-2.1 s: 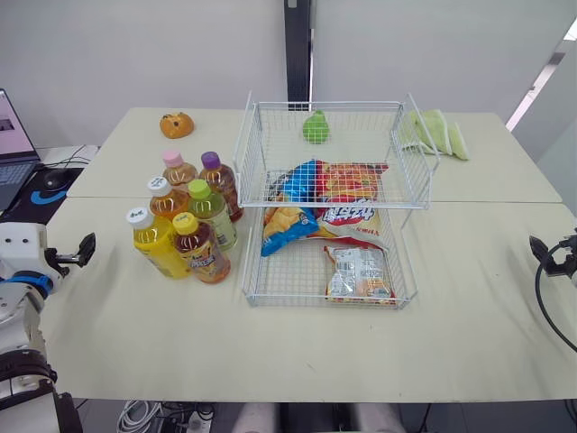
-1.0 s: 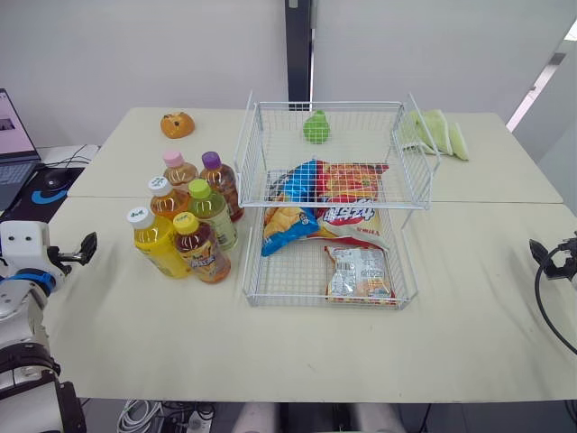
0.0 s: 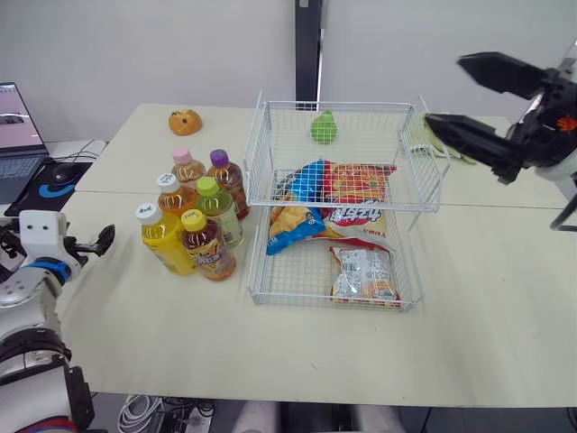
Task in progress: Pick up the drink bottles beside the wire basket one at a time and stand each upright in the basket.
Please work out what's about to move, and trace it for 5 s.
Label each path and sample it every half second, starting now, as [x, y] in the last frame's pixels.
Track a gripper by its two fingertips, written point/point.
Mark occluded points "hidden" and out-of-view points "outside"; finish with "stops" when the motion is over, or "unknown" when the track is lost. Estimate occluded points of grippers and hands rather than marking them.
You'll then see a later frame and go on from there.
yellow drink bottle with white cap: [168, 242] [164, 244] [157, 246] [168, 242] [166, 243] [165, 244] [163, 244] [123, 175] [61, 57] [281, 9] [385, 88]
orange drink bottle with white cap: [184, 209] [180, 211] [174, 214] [184, 209] [182, 211] [181, 211] [180, 211] [180, 210] [183, 207] [170, 209] hidden
peach drink bottle with pink cap: [194, 182] [190, 184] [185, 186] [194, 182] [192, 184] [191, 184] [190, 184] [190, 182] [193, 178] [180, 177] [180, 177]
dark tea bottle with purple cap: [229, 186] [225, 187] [221, 188] [229, 187] [227, 187] [226, 187] [225, 187] [225, 186] [228, 183] [218, 180] hidden
left gripper: [65, 223]/[114, 225] [71, 221]/[118, 224] [46, 247]/[94, 247] [19, 299]/[79, 296] [91, 227]/[142, 231] [133, 200]/[169, 206] [150, 204]/[169, 208] outside outside outside [408, 16]/[427, 35]
right gripper: [424, 117]/[456, 60] [377, 206]/[387, 142] [365, 221]/[353, 154] [347, 204]/[334, 148] [352, 197]/[343, 141] [354, 194]/[349, 138] [355, 194]/[352, 137] [356, 187]/[358, 130] [360, 174]/[368, 119] [393, 160]/[427, 110] [413, 172]/[457, 125]

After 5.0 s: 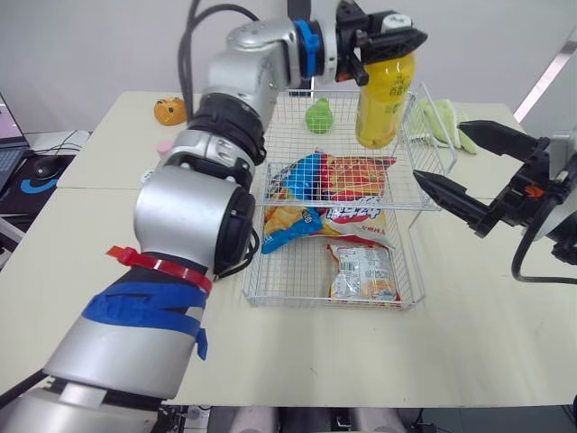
yellow drink bottle with white cap: [385, 88] [388, 101] [386, 104] [383, 104] [394, 112] [388, 113] [382, 110] [383, 110] [381, 107] [389, 108] [384, 106]
orange drink bottle with white cap: hidden [175, 207] [174, 207] [172, 208] [190, 205] [186, 207] [179, 209] [172, 204] [135, 183] [61, 67] [273, 23]
peach drink bottle with pink cap: [180, 177] [183, 176] [183, 177] [182, 178] [200, 177] [196, 180] [189, 180] [189, 180] [184, 179] [191, 177] [183, 178]
iced tea bottle with yellow cap: hidden hidden hidden [198, 247] [213, 241] [210, 244] [205, 247] [205, 247] [200, 248] [206, 245] [200, 248]
green tea bottle with green cap: hidden hidden hidden [210, 211] [225, 209] [221, 211] [216, 213] [215, 213] [211, 212] [218, 210] [211, 212]
dark tea bottle with purple cap: hidden hidden hidden [219, 181] [235, 182] [231, 183] [226, 184] [225, 184] [221, 183] [227, 182] [220, 182]
left gripper: [408, 16]/[427, 35] [414, 22]/[444, 47] [272, 78]/[314, 97] [94, 148]/[148, 155] [83, 246]/[133, 248] [124, 186]/[169, 191] [157, 171]/[194, 177] [156, 165]/[177, 170] [108, 134]/[131, 139] outside outside
right gripper: [413, 172]/[457, 125] [414, 175]/[460, 131] [380, 182]/[412, 134] [337, 190]/[350, 137] [318, 202]/[314, 146] [320, 203]/[320, 146] [329, 199]/[337, 143] [331, 197]/[341, 140] [333, 194]/[342, 138] [336, 183]/[349, 131] [369, 173]/[396, 124]

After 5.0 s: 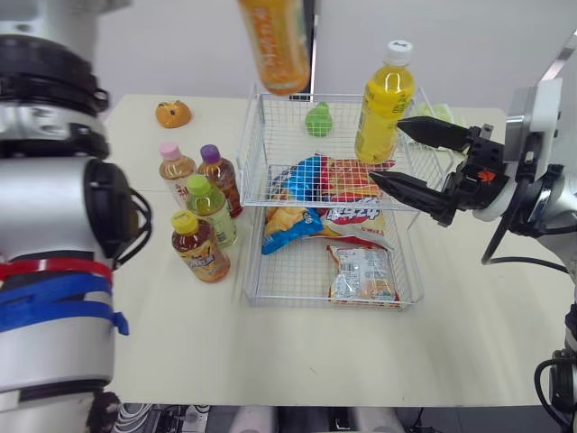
yellow drink bottle with white cap: [384, 106] [382, 106] [384, 108] [378, 106] [382, 110] [392, 114] [388, 113] [384, 112] [382, 110] [390, 110] [386, 108]
orange drink bottle with white cap: [273, 23] [337, 89] [340, 104] [333, 102] [338, 104] [349, 109] [344, 108] [340, 107] [338, 106] [346, 106] [342, 103]
peach drink bottle with pink cap: [183, 178] hidden hidden hidden [183, 179] [197, 177] [192, 178] [186, 178] [178, 176] [164, 75] [259, 47]
iced tea bottle with yellow cap: [200, 248] [198, 249] hidden [196, 250] [201, 248] [212, 243] [207, 245] [203, 246] [201, 246] [208, 244] [203, 246]
green tea bottle with green cap: [211, 212] [212, 212] [214, 212] [207, 214] [212, 212] [223, 209] [219, 211] [215, 212] [213, 211] [219, 210] [213, 211]
dark tea bottle with purple cap: [220, 182] [221, 182] [222, 181] [215, 182] [220, 182] [233, 182] [228, 182] [224, 183] [222, 182] [228, 181] [223, 181]
left gripper: outside [360, 25]/[371, 40] [348, 37]/[365, 57] [223, 52]/[258, 74] [59, 164]/[111, 168] [66, 244]/[119, 238] [121, 188]/[165, 189] [164, 143]/[199, 149] [160, 141]/[182, 146] [162, 28]/[176, 29] [267, 0]/[279, 0]
right gripper: [369, 173]/[396, 124] [379, 179]/[413, 129] [385, 174]/[421, 125] [366, 178]/[393, 127] [332, 183]/[343, 130] [321, 184]/[329, 130] [333, 178]/[348, 125] [342, 173]/[364, 121] [345, 174]/[367, 120] [350, 168]/[374, 116] [356, 166]/[385, 115]

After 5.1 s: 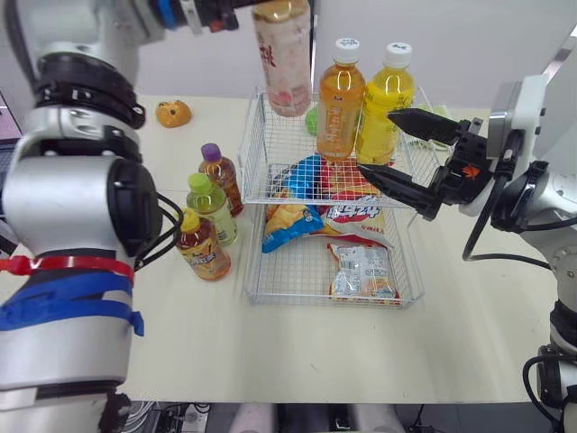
orange drink bottle with white cap: [340, 103] [341, 101] [344, 102] [334, 103] [347, 109] [348, 112] [344, 112] [340, 111] [340, 110] [345, 108] [342, 105]
peach drink bottle with pink cap: [283, 46] [291, 95] [299, 98] [288, 99] [304, 104] [305, 108] [301, 109] [297, 108] [297, 107] [300, 103] [297, 102]
iced tea bottle with yellow cap: [202, 247] [202, 246] [203, 245] [196, 248] [208, 244] [211, 245] [207, 247] [203, 249] [177, 226] [161, 125] [269, 90]
left gripper: [293, 0]/[305, 0] [299, 32]/[313, 47] [297, 28]/[313, 45] [203, 20]/[236, 42] [87, 227]/[137, 235] [115, 240]/[165, 251] [148, 224]/[187, 235] [176, 214]/[202, 223] [170, 177]/[188, 186] [157, 58]/[174, 63] [290, 16]/[300, 28]
right gripper: [357, 166]/[387, 115] [362, 166]/[394, 117] [362, 166]/[393, 118] [353, 173]/[377, 123] [318, 212]/[315, 153] [310, 224]/[301, 164] [313, 220]/[310, 161] [317, 214]/[320, 155] [322, 207]/[329, 148] [346, 185]/[359, 131] [384, 180]/[410, 130]

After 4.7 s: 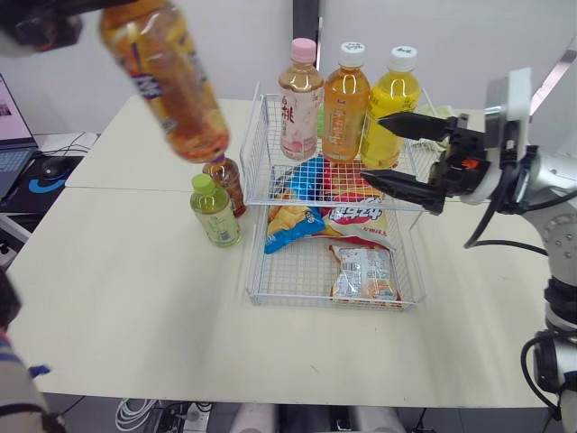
iced tea bottle with yellow cap: [165, 74] [339, 101] [380, 127] [395, 138] [393, 139] [393, 141] [395, 143] [396, 143] [395, 142] [395, 142] [401, 140]
green tea bottle with green cap: [215, 212] [210, 214] hidden hidden [211, 213] [214, 213] [218, 212] [219, 213] [218, 213] [217, 213] [195, 164]
left gripper: [162, 0]/[180, 0] [376, 27]/[380, 46] [424, 66]/[429, 87] [406, 55]/[420, 69] [344, 9]/[372, 12] [251, 94]/[289, 96] [150, 212]/[198, 217] [147, 200]/[194, 211] [187, 177]/[222, 189] [203, 176]/[223, 183] [181, 109]/[197, 122]
right gripper: [360, 173]/[378, 121] [400, 184]/[432, 135] [405, 190]/[442, 143] [402, 193]/[438, 143] [394, 192]/[425, 137] [366, 195]/[385, 140] [333, 200]/[339, 144] [325, 198]/[332, 143] [333, 192]/[346, 137] [336, 192]/[349, 135] [340, 192]/[355, 136]

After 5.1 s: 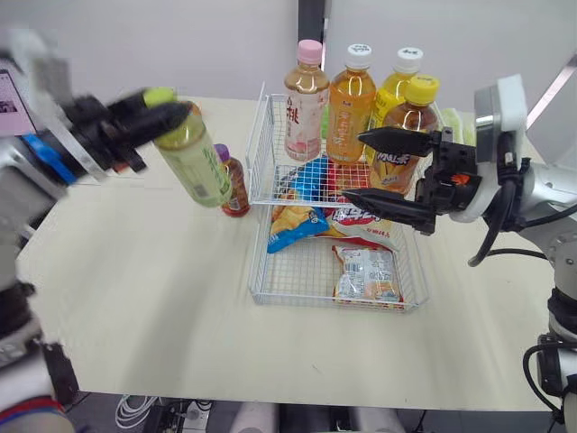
yellow drink bottle with white cap: [392, 111] [392, 110] [381, 109] [384, 111] [375, 111] [385, 115] [393, 118] [391, 116] [390, 115] [390, 113] [395, 113]
orange drink bottle with white cap: [350, 107] [350, 106] [340, 106] [343, 106] [334, 106] [344, 110] [352, 112] [350, 111] [350, 110] [349, 106] [353, 106]
peach drink bottle with pink cap: [306, 103] [305, 102] [295, 102] [297, 102] [288, 104] [299, 106] [308, 108] [306, 108] [306, 107] [304, 104] [308, 103]
iced tea bottle with yellow cap: [403, 140] [403, 140] [392, 139] [394, 141] [385, 140] [394, 143] [402, 145] [401, 144] [400, 143] [402, 142] [407, 143]
green tea bottle with green cap: [189, 152] [238, 72] [332, 137] [329, 130] [319, 131] [330, 133] [338, 135] [337, 134] stops
dark tea bottle with purple cap: [230, 181] [228, 181] [219, 183] [223, 182] [216, 185] [226, 184] [234, 184] [232, 184] [232, 182] [221, 170] [210, 64]
left gripper: [175, 92]/[191, 107] [236, 0]/[251, 0] [350, 71]/[359, 98] [352, 51]/[366, 93] [203, 32]/[235, 59] [169, 132]/[206, 148] [151, 203]/[191, 212] [195, 161]/[231, 173] [221, 147]/[238, 154] [206, 129]/[222, 137] [200, 0]/[215, 0]
right gripper: [342, 192]/[357, 136] [352, 193]/[374, 140] [373, 197]/[408, 144] [376, 196]/[412, 143] [360, 207]/[385, 152] [351, 206]/[368, 150] [347, 204]/[360, 147] [366, 197]/[386, 143] [371, 195]/[393, 142] [369, 192]/[393, 139] [361, 193]/[383, 139]

